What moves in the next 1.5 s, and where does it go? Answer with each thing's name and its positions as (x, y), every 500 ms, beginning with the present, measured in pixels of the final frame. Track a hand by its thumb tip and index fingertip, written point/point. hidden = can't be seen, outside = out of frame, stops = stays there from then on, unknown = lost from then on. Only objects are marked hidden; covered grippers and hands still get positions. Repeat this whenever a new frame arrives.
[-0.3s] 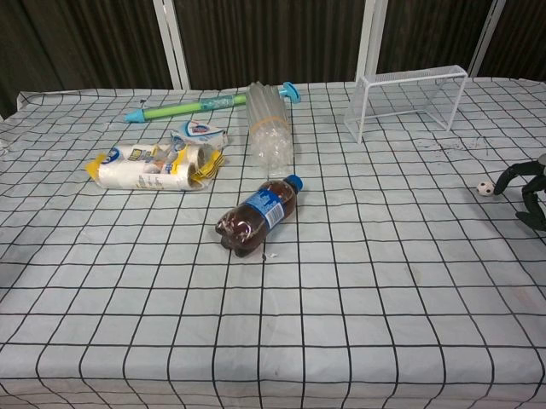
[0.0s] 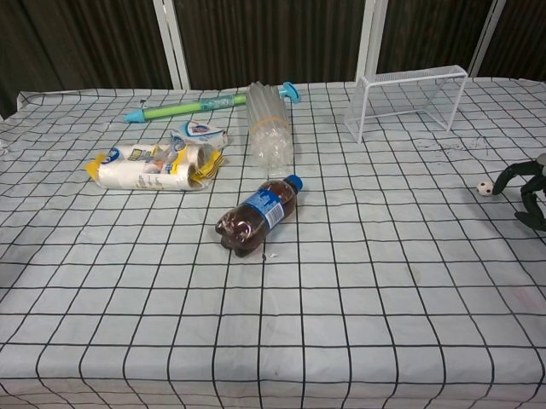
miniature soccer ball: (485, 188) (485, 188) (446, 158) (423, 142)
black robot hand: (516, 214)/(495, 192) (519, 216)/(499, 194) (512, 210)/(485, 162) (515, 204)/(488, 154)

